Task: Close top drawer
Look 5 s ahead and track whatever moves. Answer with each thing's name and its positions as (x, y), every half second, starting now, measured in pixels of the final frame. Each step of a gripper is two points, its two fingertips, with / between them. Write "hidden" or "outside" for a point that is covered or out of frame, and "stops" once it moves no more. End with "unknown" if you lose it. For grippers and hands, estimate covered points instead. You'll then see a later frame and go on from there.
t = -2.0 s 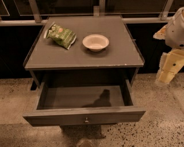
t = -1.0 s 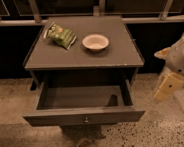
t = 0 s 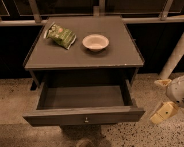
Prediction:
gray wooden drawer: (85, 104) (85, 104) (85, 104) (85, 104) (85, 104) (85, 104) (85, 104) (85, 101) (85, 99) (85, 97) (85, 95)
yellow two-finger gripper: (155, 82)/(151, 122) (152, 95)/(148, 130) (148, 108)/(144, 138) (146, 114)/(144, 130) (143, 119)/(143, 123) (135, 121)/(135, 124) (126, 123)/(126, 126) (122, 120)/(123, 123) (118, 116)/(119, 118) (115, 110)/(116, 113) (114, 106)/(114, 108)

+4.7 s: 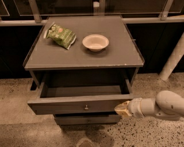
gray wooden drawer: (85, 96) (85, 94) (85, 92) (85, 91) (85, 89) (85, 88) (85, 86) (85, 85) stops
yellow two-finger gripper: (115, 108)/(115, 111) (113, 105)/(114, 107) (112, 103)/(112, 105) (111, 101)/(112, 103) (112, 99)/(112, 101) (113, 96)/(113, 98) (113, 93)/(113, 95) (113, 90)/(114, 92) (113, 90)/(114, 91) (114, 89)/(115, 90) (118, 89)/(118, 91)

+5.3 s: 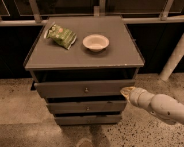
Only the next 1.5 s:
yellow two-finger gripper: (121, 90)/(121, 92) (129, 87)/(120, 98) (138, 84)/(120, 104) (144, 82)/(120, 109)

